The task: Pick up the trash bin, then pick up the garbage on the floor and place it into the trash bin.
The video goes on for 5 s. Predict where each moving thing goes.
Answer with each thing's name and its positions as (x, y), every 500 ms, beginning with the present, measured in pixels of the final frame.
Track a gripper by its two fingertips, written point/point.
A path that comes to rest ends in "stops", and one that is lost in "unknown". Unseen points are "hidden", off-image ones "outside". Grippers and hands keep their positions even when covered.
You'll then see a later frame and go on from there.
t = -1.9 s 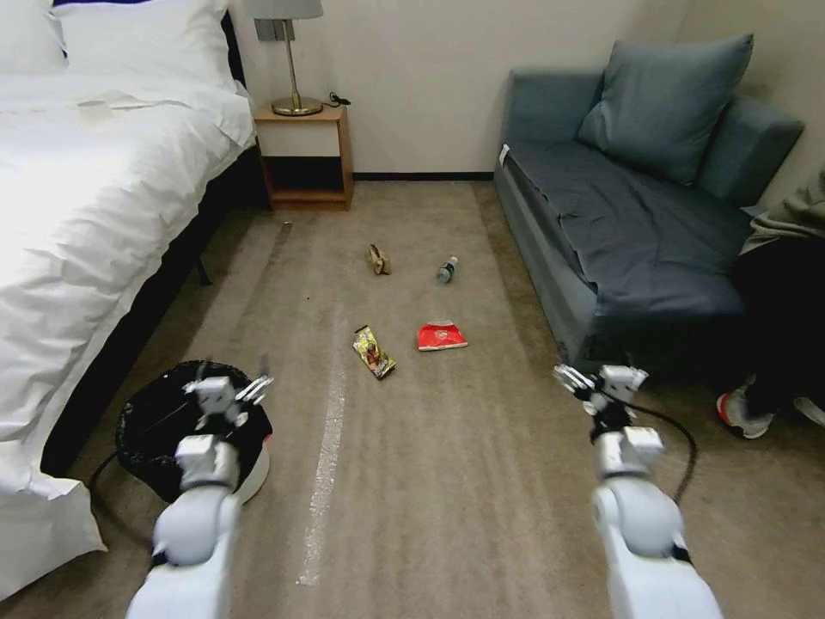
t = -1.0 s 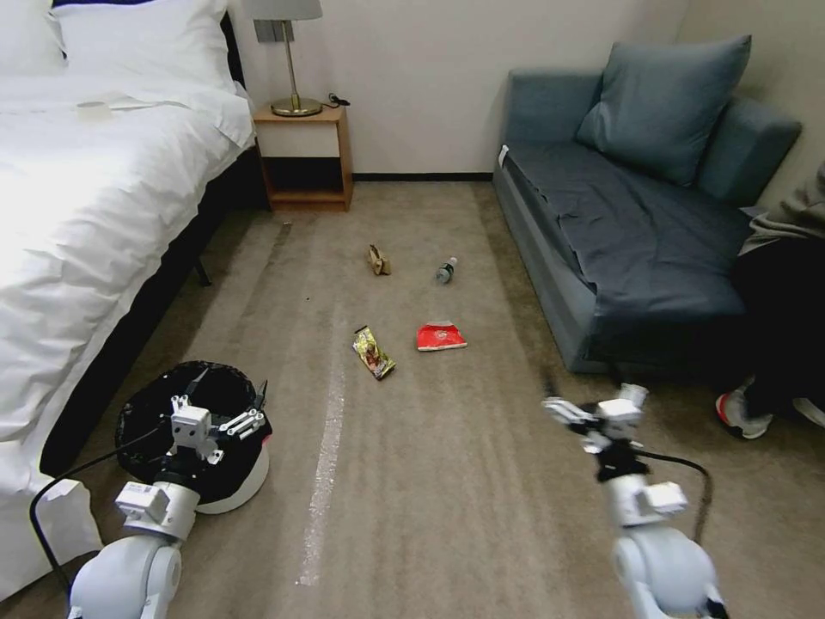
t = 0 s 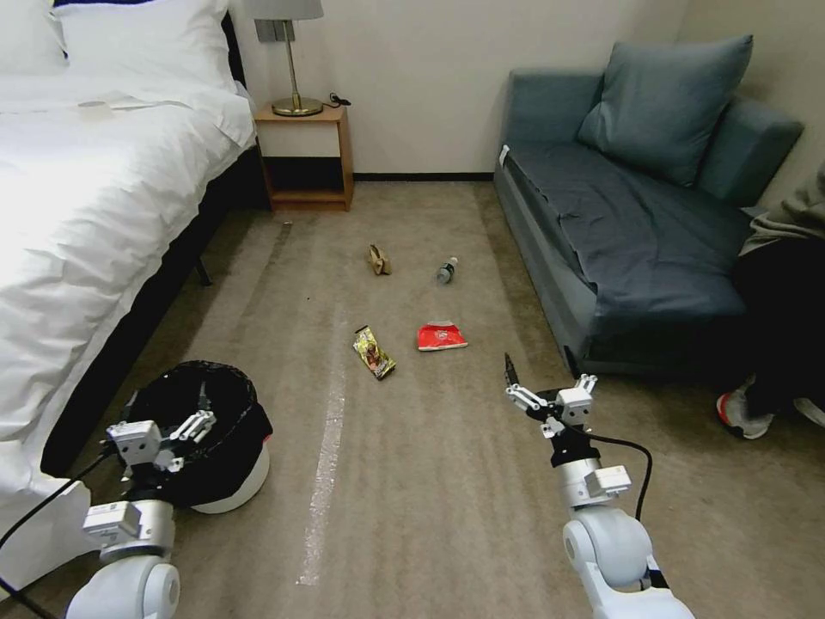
white trash bin with black liner: (195, 437) (195, 437) (195, 437) (197, 437) (201, 436) (205, 436) (218, 429) (248, 416) (255, 404) stops
red wrapper: (441, 337) (441, 337) (441, 337) (441, 337) (441, 337) (441, 337) (441, 337) (441, 337) (441, 337) (441, 346) (442, 361)
yellow snack wrapper: (374, 352) (374, 352) (374, 352) (374, 352) (374, 352) (374, 352) (374, 352) (374, 352) (374, 352) (373, 362) (370, 379)
small plastic bottle with green label: (446, 271) (446, 271) (446, 271) (446, 271) (446, 271) (446, 271) (446, 271) (446, 271) (446, 271) (446, 277) (447, 288)
robot's left gripper: (138, 398)/(204, 389) (99, 474)/(158, 437) (104, 478)/(155, 436) (105, 477)/(151, 435) (129, 470)/(149, 451) (141, 466)/(144, 464) (149, 436)/(152, 434) (186, 407)/(189, 406) (190, 394)/(193, 393) (185, 398)/(188, 397) (186, 400)/(189, 399)
robot's right gripper: (565, 349)/(507, 357) (582, 357)/(522, 364) (578, 365)/(520, 374) (576, 371)/(518, 381) (579, 372)/(520, 383) (578, 374)/(520, 383) (587, 369)/(527, 373) stops

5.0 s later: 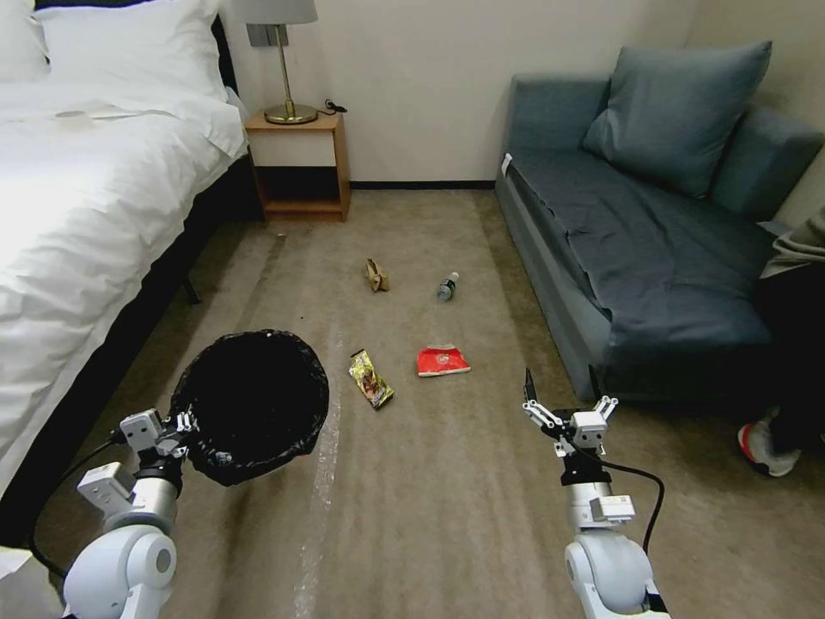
red wrapper: (442, 361) (445, 378) (446, 400) (448, 424) (452, 451) (455, 476) (458, 494) stops
yellow snack wrapper: (370, 379) (369, 399) (367, 422) (365, 449) (365, 478) (362, 507) (361, 526) stops
small plastic bottle with green label: (447, 288) (450, 299) (451, 312) (453, 327) (457, 343) (459, 357) (462, 369) stops
robot's left gripper: (186, 400)/(189, 399) (187, 404)/(190, 403) (187, 402)/(190, 401) (186, 405)/(189, 404) (184, 404)/(187, 403) (184, 407)/(187, 406) (189, 408)/(192, 407) (199, 413)/(201, 412) (201, 415)/(204, 414) (203, 412)/(205, 411) (201, 407)/(203, 406)
robot's right gripper: (588, 368)/(528, 372) (588, 369)/(527, 373) (589, 369)/(528, 372) (587, 371)/(526, 375) (579, 372)/(520, 377) (568, 374)/(511, 380) (536, 368)/(484, 382) (483, 404)/(456, 444) (459, 435)/(453, 480) (461, 451)/(458, 491) (460, 466)/(458, 480)

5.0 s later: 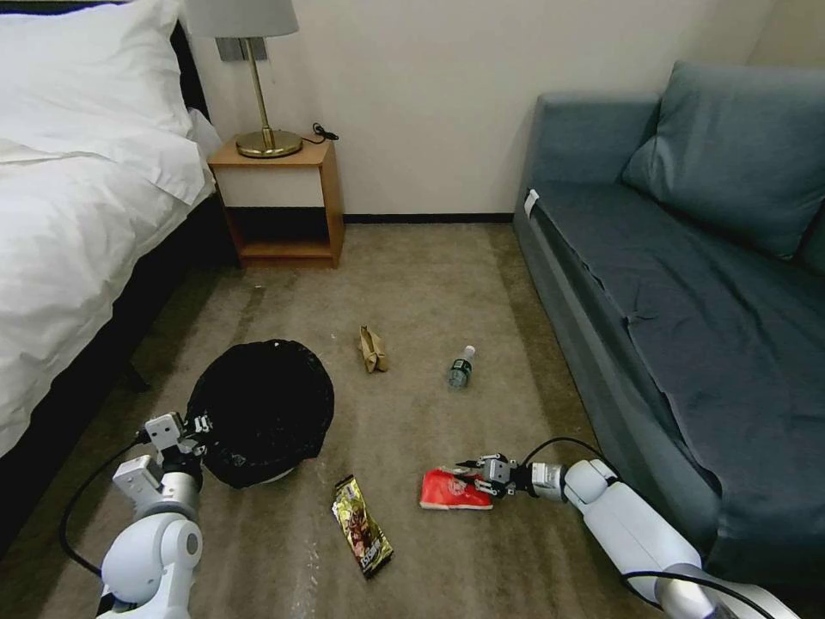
white trash bin with black liner: (260, 413) (261, 410) (269, 408) (280, 404) (280, 402) (276, 403) (272, 398) (266, 390) (263, 392) (263, 397) (264, 401)
red wrapper: (455, 489) (453, 477) (419, 392) (315, 337) (253, 371) (272, 404) (278, 417) (273, 409) (270, 411) (267, 417) (265, 421)
robot's left gripper: (201, 407)/(203, 406) (200, 403)/(202, 402) (207, 405)/(209, 404) (229, 398)/(231, 397) (219, 393)/(221, 392) (217, 395)/(220, 394) (209, 394)/(211, 393) (205, 383)/(208, 382) (200, 385)/(203, 384) (201, 390)/(204, 389) (202, 396)/(205, 395)
robot's right gripper: (460, 466)/(458, 480) (461, 467)/(461, 467) (453, 383)/(453, 383) (340, 313)/(340, 313) (271, 376)/(271, 376) (292, 368)/(281, 382) (382, 305)/(343, 327) (395, 397)/(360, 422) (368, 447)/(342, 484) (368, 468)/(346, 508) (369, 470)/(346, 508)

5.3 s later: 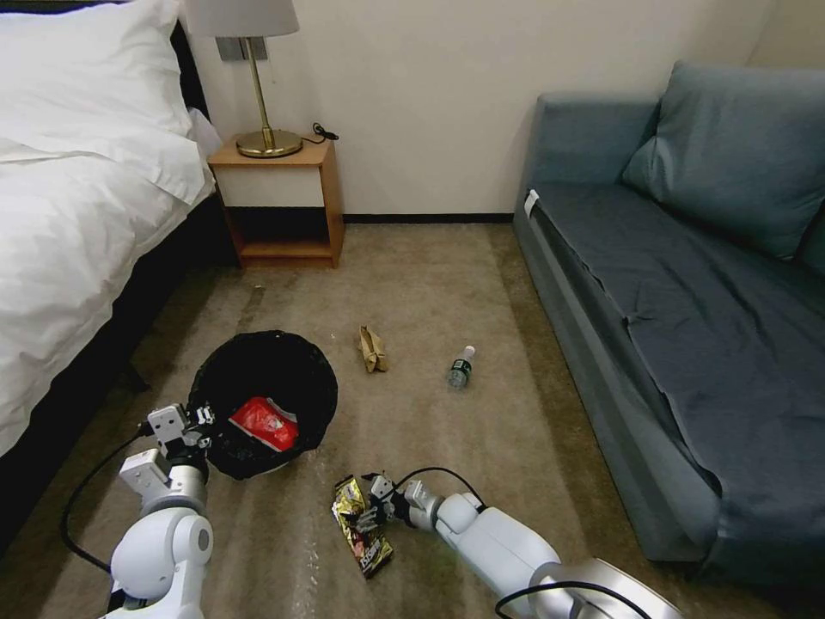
white trash bin with black liner: (263, 404) (263, 404) (264, 401) (268, 394) (272, 389) (277, 391) (281, 391) (281, 392) (279, 391) (275, 385) (276, 375)
red wrapper: (264, 423) (264, 423) (266, 420) (272, 413) (277, 408) (279, 411) (281, 414) (283, 413) (280, 410) (274, 402) (275, 393)
yellow snack wrapper: (361, 526) (365, 522) (372, 488) (385, 407) (375, 338) (299, 346) (266, 392) (276, 400) (283, 406) (285, 405) (286, 394)
robot's left gripper: (200, 397)/(203, 396) (200, 398)/(203, 397) (202, 395)/(205, 394) (205, 388)/(207, 387) (212, 383)/(215, 382) (219, 381)/(221, 380) (223, 384)/(225, 383) (223, 385)/(225, 385) (221, 384)/(224, 383) (218, 375)/(220, 374) (218, 365)/(221, 364)
robot's right gripper: (365, 479)/(344, 515) (360, 489)/(350, 506) (357, 495)/(357, 495) (386, 400)/(386, 400) (382, 298)/(382, 299) (242, 330)/(242, 330) (258, 356)/(258, 356) (273, 351)/(263, 359) (290, 331)/(255, 356) (428, 275)/(380, 287) (539, 329)/(490, 330)

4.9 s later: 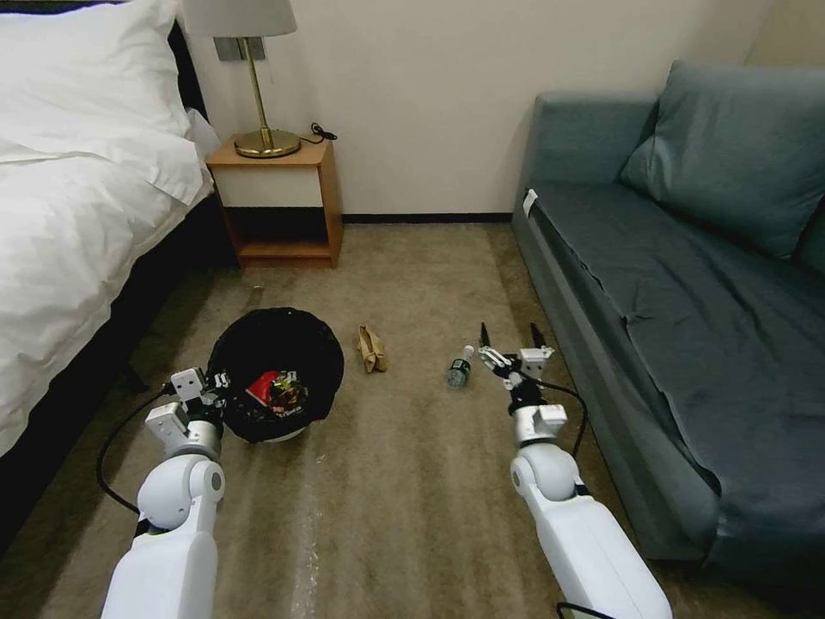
white trash bin with black liner: (276, 374) (276, 379) (276, 382) (276, 384) (277, 384) (276, 387) (275, 389) (270, 391) (268, 397) (265, 406) (262, 408)
red wrapper: (275, 392) (275, 397) (275, 400) (275, 401) (276, 401) (276, 404) (275, 405) (271, 407) (269, 414) (266, 422) (264, 424)
yellow snack wrapper: (286, 393) (285, 398) (285, 402) (286, 403) (287, 404) (286, 406) (286, 407) (283, 410) (280, 416) (278, 424) (276, 425)
small plastic bottle with green label: (462, 369) (462, 369) (462, 371) (463, 389) (465, 414) (468, 437) (472, 458) (474, 483) stops
robot's left gripper: (219, 365)/(221, 364) (218, 371)/(220, 370) (217, 373)/(220, 373) (219, 375)/(221, 374) (219, 376)/(221, 375) (219, 379)/(221, 378) (217, 381)/(219, 380) (213, 384)/(216, 383) (212, 389)/(215, 388) (206, 400)/(209, 399) (210, 401)/(212, 400)
robot's right gripper: (533, 326)/(484, 326) (534, 331)/(485, 334) (537, 330)/(489, 332) (540, 331)/(492, 332) (537, 332)/(489, 334) (535, 336)/(488, 338) (529, 340)/(481, 342) (514, 347)/(468, 350) (500, 366)/(457, 367) (492, 411)/(450, 408) (491, 461)/(449, 456)

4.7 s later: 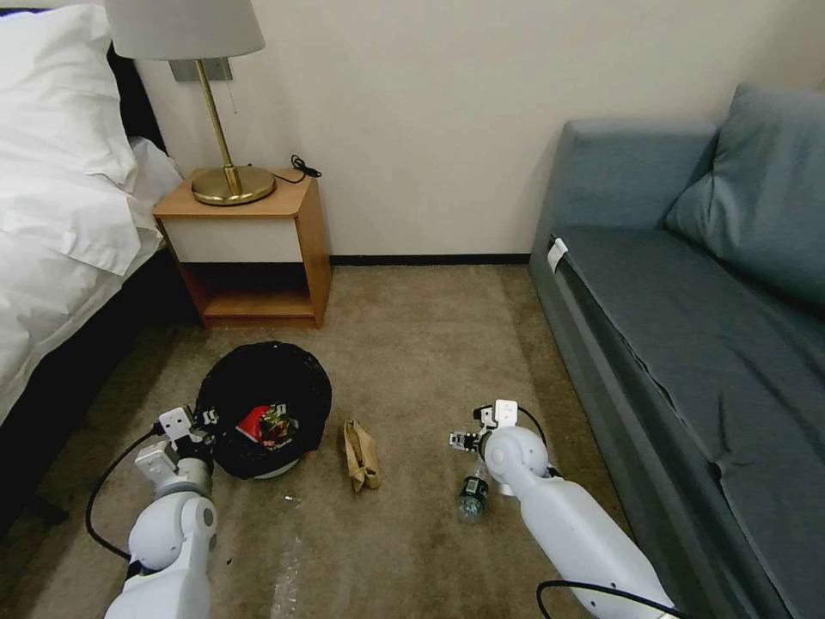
white trash bin with black liner: (264, 409) (260, 407) (258, 411) (260, 409) (263, 409) (274, 408) (280, 405) (280, 402) (280, 399) (272, 396) (261, 393)
red wrapper: (266, 426) (263, 423) (260, 427) (262, 424) (265, 425) (271, 422) (275, 419) (275, 417) (275, 416) (268, 413) (259, 409)
yellow snack wrapper: (277, 427) (275, 424) (272, 428) (274, 425) (277, 426) (283, 425) (286, 422) (287, 419) (287, 417) (281, 414) (272, 411)
small plastic bottle with green label: (474, 487) (474, 487) (480, 487) (487, 485) (480, 450) (392, 382) (329, 363) (313, 382) (298, 402) (290, 405) (282, 403)
robot's left gripper: (206, 403)/(209, 402) (205, 401)/(208, 400) (202, 406)/(204, 405) (204, 402)/(207, 401) (204, 402)/(206, 400) (219, 401)/(222, 400) (228, 395)/(231, 394) (222, 390)/(225, 389) (223, 391)/(225, 390) (213, 389)/(216, 388) (201, 383)/(204, 382)
robot's right gripper: (497, 442)/(455, 436) (491, 476)/(448, 472) (505, 485)/(464, 479) (497, 480)/(473, 477) (490, 473)/(479, 472) (399, 341)/(387, 343) (306, 343)/(294, 348) (308, 353)/(285, 362) (318, 346)/(269, 365) (410, 349)/(366, 357) (384, 407)/(345, 424)

